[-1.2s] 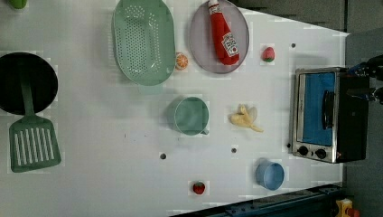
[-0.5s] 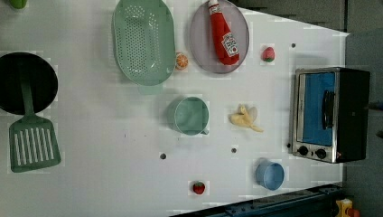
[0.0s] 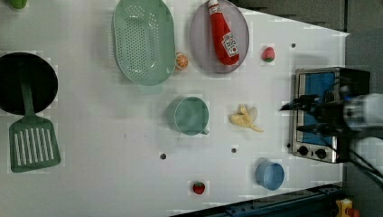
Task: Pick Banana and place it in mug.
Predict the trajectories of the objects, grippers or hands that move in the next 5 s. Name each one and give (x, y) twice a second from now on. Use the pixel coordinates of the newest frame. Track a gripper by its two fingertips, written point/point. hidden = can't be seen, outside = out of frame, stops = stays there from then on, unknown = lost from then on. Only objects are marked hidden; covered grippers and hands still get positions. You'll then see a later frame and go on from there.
peeled toy banana: (245, 118) (245, 118) (245, 118) (245, 118) (264, 120) (303, 120) (304, 118) (249, 137) (217, 136) (204, 135) (194, 130)
robot gripper: (279, 110)/(296, 129) (261, 109)/(277, 125) (243, 109)/(259, 120) (241, 109)/(253, 117) (262, 111)/(272, 117) (303, 109)/(315, 117) (303, 106)/(312, 116) (244, 123)/(247, 127) (215, 122)/(217, 126) (201, 124)/(212, 130) (204, 120)/(224, 130)

